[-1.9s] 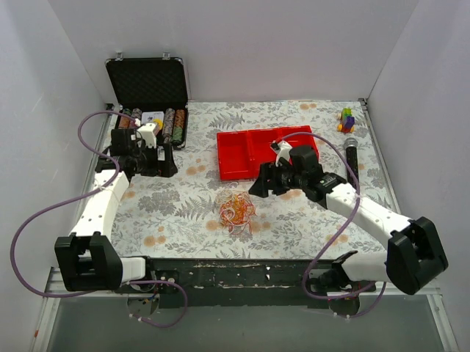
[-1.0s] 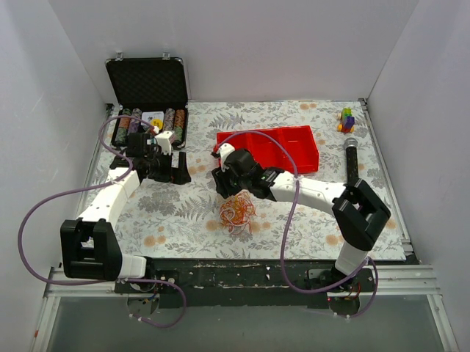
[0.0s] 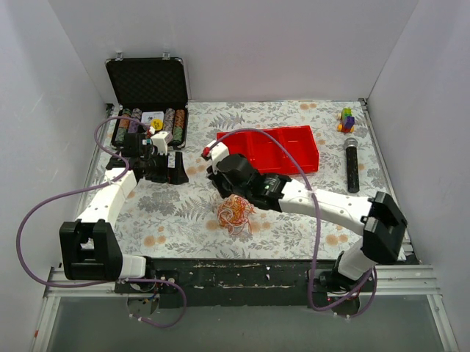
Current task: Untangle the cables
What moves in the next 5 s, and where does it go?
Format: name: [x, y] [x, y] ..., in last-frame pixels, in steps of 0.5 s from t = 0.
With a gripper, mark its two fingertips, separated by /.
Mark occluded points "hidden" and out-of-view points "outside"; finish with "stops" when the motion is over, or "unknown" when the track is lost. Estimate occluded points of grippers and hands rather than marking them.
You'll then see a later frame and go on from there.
short white cable: [232, 207] [232, 207] [232, 208] [232, 208] [225, 193] [223, 190] [207, 178] [208, 158] [220, 144] [232, 130] [270, 126]
long white cable: [232, 213] [232, 213] [232, 214] [232, 215] [226, 203] [224, 205] [221, 206] [221, 206] [221, 206] [221, 206] [230, 206]
orange cable: [236, 212] [236, 212] [236, 213] [236, 214] [232, 203] [230, 203] [229, 205] stops
yellow cable: [234, 209] [234, 209] [234, 210] [234, 211] [228, 200] [224, 202] [219, 203] [219, 203] [219, 203] [219, 203] [224, 205]
robot's left gripper: [167, 177]/[188, 179] [168, 177]/[189, 179] [168, 178]/[188, 180] [168, 180]/[188, 183] [168, 180]/[188, 183] [170, 177]/[190, 180] [187, 166]/[200, 171] [200, 177]/[208, 189] [214, 193]/[217, 196] [211, 201]/[212, 202] [196, 192]/[204, 197]
robot's right gripper: [214, 182]/[214, 181] [211, 183]/[219, 176] [225, 191]/[228, 188] [226, 192]/[226, 192] [222, 168]/[222, 168] [218, 152]/[218, 152] [199, 146]/[199, 146] [203, 110]/[203, 110] [208, 93]/[208, 93] [243, 64]/[243, 64] [319, 37]/[319, 37]

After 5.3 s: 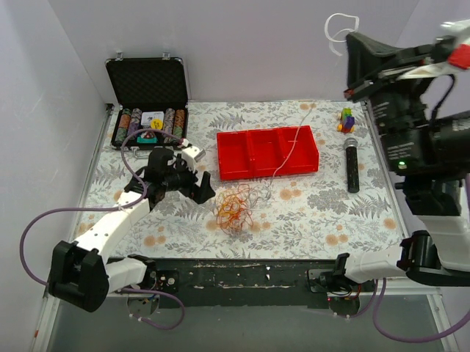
short white cable: [302, 126] [279, 126] [283, 124] [281, 131] [263, 144] [257, 145] [259, 144] [288, 137] [356, 117] [318, 108] [244, 101]
long white cable: [238, 205] [242, 209] [242, 210] [243, 210] [243, 210] [243, 210] [240, 210] [228, 209] [219, 208] stops
orange cable: [234, 210] [238, 215] [239, 216] [239, 218] [239, 218] [239, 219] [238, 218] [234, 211] [231, 206] stops
yellow cable: [228, 208] [230, 214] [231, 216] [231, 218] [231, 219] [232, 219] [231, 216] [223, 211] [216, 208] stops
robot's left gripper: [198, 181]/[215, 193] [210, 189]/[223, 204] [235, 198]/[242, 209] [245, 207]/[251, 219] [248, 208]/[251, 214] [240, 203]/[248, 211] [246, 204]/[247, 204] [198, 190]/[199, 190] [176, 201]/[177, 201] [181, 178]/[198, 186] [171, 167]/[193, 174]
robot's right gripper: [346, 32]/[346, 32] [280, 50]/[280, 50] [334, 36]/[334, 36] [308, 55]/[308, 55] [263, 91]/[263, 91] [259, 95]/[259, 95] [268, 100]/[268, 100] [341, 84]/[341, 84] [447, 64]/[447, 64] [338, 61]/[338, 61] [263, 62]/[263, 62]

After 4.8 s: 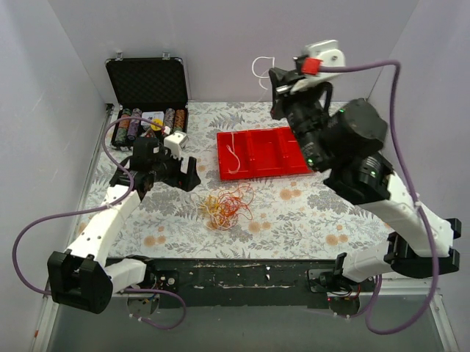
short white cable: [246, 110] [242, 93] [232, 116] [237, 122] [233, 121] [235, 115] [239, 94] [238, 98] [235, 114] [232, 141] [234, 148]
robot's left gripper: [180, 172]/[200, 180] [163, 164]/[186, 169] [163, 164]/[186, 168] [161, 167]/[184, 171] [160, 170]/[184, 174] [160, 169]/[183, 174] [160, 170]/[183, 175] stops
robot's right gripper: [274, 67]/[274, 67] [251, 67]/[251, 67] [243, 73]/[243, 73] [238, 79]/[238, 79] [239, 72]/[239, 72] [240, 97]/[240, 97] [240, 83]/[240, 83] [246, 55]/[246, 55] [241, 75]/[241, 75] [244, 107]/[244, 107] [247, 130]/[247, 130]

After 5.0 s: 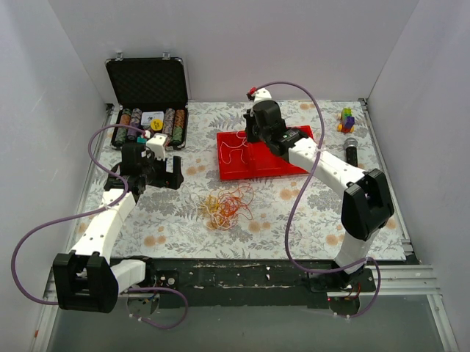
short white cable: [234, 147] [234, 154] [234, 158] [234, 157] [234, 157] [234, 157] [234, 157] [234, 157] hidden hidden [234, 157]
long white cable: [219, 208] [219, 208] [219, 208] [219, 208] [219, 208] [219, 208] [217, 207] [214, 208] [213, 214] [213, 219] [214, 219]
orange cable: [231, 206] [231, 206] [231, 206] [231, 206] [231, 206] [231, 206] [229, 205] [226, 207] [225, 213] [228, 216] [227, 218]
yellow cable: [216, 208] [216, 208] [216, 208] [216, 208] hidden hidden hidden [213, 209] [214, 216] [213, 221] [217, 224]
robot's left gripper: [160, 173]/[183, 178] [161, 175]/[184, 179] [162, 175]/[185, 179] [163, 174]/[186, 179] [163, 176]/[186, 181] [162, 177]/[184, 181] [163, 177]/[185, 182] [163, 179]/[185, 183] [170, 169]/[190, 176] [165, 170]/[186, 175] [146, 172]/[168, 170]
robot's right gripper: [247, 130]/[247, 130] [241, 150]/[241, 150] [233, 143]/[244, 141] [224, 177]/[235, 170] [211, 222]/[217, 213] [208, 218]/[213, 213] [209, 213]/[209, 213] [206, 191]/[206, 191] [210, 172]/[210, 172] [197, 164]/[204, 158] [197, 222]/[204, 212]

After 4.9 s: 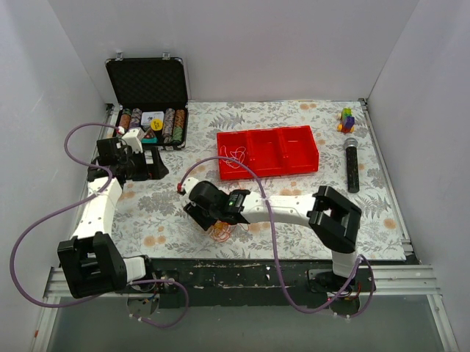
long white cable: [214, 219] [214, 219] [214, 213] [214, 208] [214, 208] [213, 209] [212, 210] [211, 210] [210, 208] [214, 185] [225, 173]
yellow cable: [217, 224] [217, 225] [216, 219] [215, 213] [215, 214] [214, 216] [214, 217] [213, 217] [211, 214] [216, 200] [238, 195]
robot's left gripper: [146, 172]/[168, 170] [146, 172]/[168, 171] [147, 172]/[169, 172] [168, 179]/[183, 182] [188, 187]/[195, 195] [198, 194]/[199, 196] [198, 197]/[198, 197] [197, 198]/[198, 199] [196, 198]/[197, 198] [192, 194]/[193, 195] [188, 191]/[189, 191]
robot's right gripper: [199, 222]/[206, 212] [198, 219]/[199, 218] [196, 197]/[196, 197] [209, 199]/[209, 199] [205, 197]/[205, 197] [201, 198]/[201, 198] [200, 199]/[200, 199] [199, 199]/[199, 199] [198, 196]/[198, 196] [219, 162]/[219, 162] [244, 152]/[244, 152]

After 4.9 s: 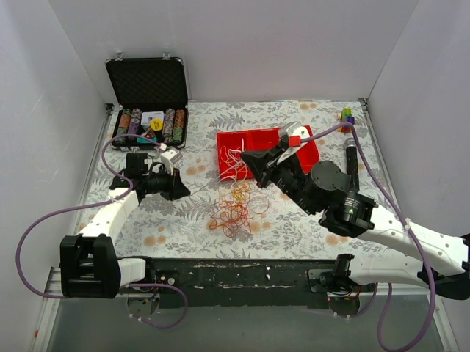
long white cable: [224, 173] [231, 172] [202, 154] [191, 108] [178, 96] [156, 83] [163, 78] [166, 77] [161, 71] [160, 65] [195, 100]
robot's left gripper: [189, 192]/[190, 192] [185, 185]/[186, 185] [185, 133]/[186, 133] [179, 70]/[179, 71] [159, 38]/[160, 40] outside outside outside outside outside [150, 55]/[151, 55]
robot's right gripper: [242, 151]/[242, 151] [242, 160]/[242, 160] [234, 188]/[249, 179] [234, 196]/[249, 186] [223, 204]/[236, 194] [232, 222]/[241, 216] [232, 223]/[244, 214] [193, 174]/[213, 159] [183, 155]/[191, 149] [189, 132]/[189, 132] [213, 95]/[213, 95]

